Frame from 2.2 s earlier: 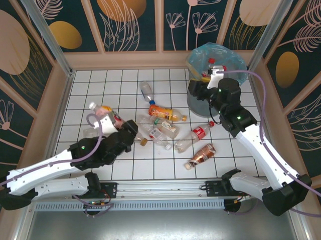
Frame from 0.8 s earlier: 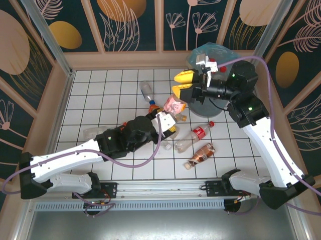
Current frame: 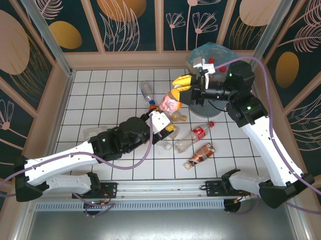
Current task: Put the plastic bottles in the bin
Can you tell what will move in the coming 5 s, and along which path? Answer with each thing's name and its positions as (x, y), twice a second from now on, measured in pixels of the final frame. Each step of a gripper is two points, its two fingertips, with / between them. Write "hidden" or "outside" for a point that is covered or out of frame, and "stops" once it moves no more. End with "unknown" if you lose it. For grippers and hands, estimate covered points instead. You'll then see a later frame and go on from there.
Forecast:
pink-label bottle with white cap: (169, 106) (173, 93) (185, 55) (201, 51) (215, 57) (217, 76) (217, 81) (216, 82) stops
robot's left gripper: (163, 112)/(172, 124) (159, 108)/(173, 123) (150, 99)/(168, 114) (149, 99)/(168, 113) (150, 101)/(169, 115) (151, 102)/(169, 116) (153, 104)/(171, 118) (153, 105)/(171, 118) (153, 105)/(171, 118) (173, 109)/(187, 123) (190, 124)/(201, 137)
robot's right gripper: (172, 91)/(173, 85) (173, 85)/(174, 82) (194, 36)/(199, 34) (209, 29)/(215, 29) (228, 31)/(233, 32) (222, 61)/(226, 62) (221, 70)/(225, 71) (216, 66)/(225, 67) (211, 58)/(222, 59) (214, 57)/(225, 57) (221, 64)/(234, 65)

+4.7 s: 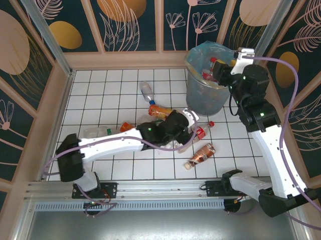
clear cola bottle with red cap: (194, 137) (194, 137) (194, 138) (195, 139) (198, 123) (185, 113) (172, 103) (170, 103) (170, 94) (178, 82) (195, 79)
robot's left gripper: (181, 116)/(193, 130) (190, 127)/(200, 140) (188, 134)/(197, 145) (188, 139)/(194, 147) (188, 125)/(194, 132) (175, 109)/(182, 116) (166, 107)/(173, 113) (163, 106)/(171, 112) (158, 103)/(171, 113) (146, 97)/(166, 109) (143, 100)/(163, 110)
robot's right gripper: (219, 61)/(231, 62) (221, 65)/(234, 66) (220, 66)/(234, 66) (220, 66)/(233, 66) (216, 66)/(229, 66) (197, 70)/(207, 67) (181, 76)/(185, 71) (178, 80)/(180, 74) (178, 77)/(179, 75) (209, 35)/(214, 34) (221, 29)/(227, 29)

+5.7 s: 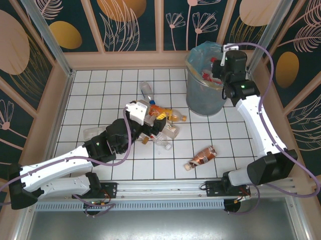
robot's left gripper: (144, 103)/(164, 113) (145, 105)/(164, 115) (144, 106)/(163, 115) (144, 106)/(164, 115) (137, 103)/(157, 109) (129, 94)/(148, 101) (121, 93)/(137, 100) (127, 108)/(136, 121) (140, 108)/(143, 123) (143, 112)/(144, 127) (146, 116)/(146, 131)
robot's right gripper: (219, 62)/(223, 62) (213, 70)/(218, 70) (212, 75)/(216, 75) (209, 65)/(218, 65) (200, 62)/(209, 62) (198, 57)/(207, 56) (200, 67)/(209, 65) (198, 70)/(207, 68) (198, 73)/(206, 70) stops

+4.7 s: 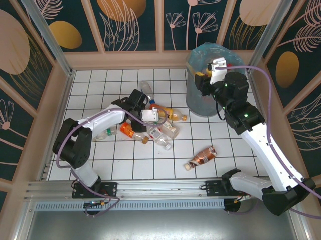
clear bottle with white cap and red-white label: (155, 134) (156, 135) (157, 136) (159, 137) (161, 139) (162, 140) (162, 140) (164, 139) (166, 137) (167, 136) (169, 133)
orange-label bottle with gold cap: (134, 133) (133, 133) (132, 133) (131, 134) (129, 136) (128, 137) (129, 140) (128, 139) stops
square clear bottle with cream label and green neck: (166, 127) (167, 127) (167, 127) (167, 127) (168, 127) (168, 127) (168, 127) (169, 126) (170, 125) stops
robot's left gripper: (144, 113)/(145, 128) (147, 115)/(147, 131) (150, 113)/(148, 130) (154, 120)/(150, 135) (153, 121)/(151, 136) (148, 125)/(147, 142) (153, 123)/(150, 140) (156, 121)/(154, 137) (156, 121)/(153, 137) (156, 125)/(153, 140) (154, 125)/(153, 136)
robot's right gripper: (198, 73)/(206, 71) (198, 73)/(206, 71) (197, 75)/(206, 72) (196, 76)/(204, 73) (197, 77)/(206, 74) (197, 78)/(205, 75) (197, 78)/(205, 75) stops

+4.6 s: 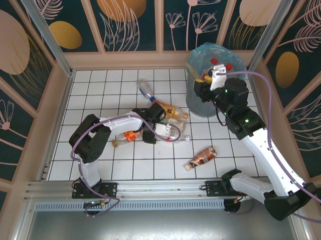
clear bottle with white cap and red-white label: (168, 136) (169, 129) (166, 109) (163, 102) (160, 98) (158, 97) (187, 64) (221, 70) (220, 76) (218, 81) (215, 83)
robot's left gripper: (156, 126)/(153, 139) (153, 126)/(153, 136) (150, 110)/(154, 120) (149, 104)/(155, 112) (149, 105)/(155, 112) (147, 101)/(158, 114) (143, 95)/(157, 109) (141, 96)/(155, 111) (142, 98)/(155, 112) stops
robot's right gripper: (196, 80)/(205, 78) (196, 80)/(205, 78) (187, 79)/(194, 77) (173, 75)/(179, 73) (168, 77)/(173, 75) (168, 76)/(171, 75) (198, 47)/(203, 47) (227, 48)/(233, 49) (222, 70)/(227, 70) (220, 77)/(225, 77) (217, 76)/(223, 76)

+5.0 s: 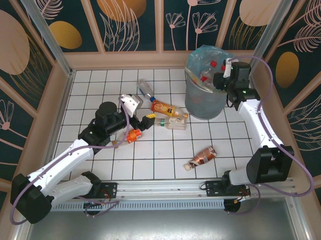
orange juice bottle with orange cap: (169, 109) (169, 109) (169, 109) (169, 109) (169, 109) (169, 110) (170, 110) (170, 111) (168, 112) (162, 103) (151, 91)
robot's left gripper: (141, 100)/(155, 113) (141, 100)/(155, 113) (138, 101)/(152, 113) (134, 99)/(149, 110) (155, 87)/(163, 100) (163, 96)/(167, 110) (161, 100)/(165, 113) (162, 101)/(165, 114) (160, 108)/(163, 117) (152, 99)/(156, 109) (141, 89)/(149, 101)
robot's right gripper: (217, 76)/(223, 76) (215, 63)/(219, 63) (212, 72)/(216, 72) (201, 59)/(208, 58) (201, 67)/(208, 66) (206, 68)/(213, 66) (205, 70)/(212, 68) (203, 72)/(210, 69) (203, 72)/(210, 70) (198, 71)/(205, 69) (179, 77)/(186, 73)

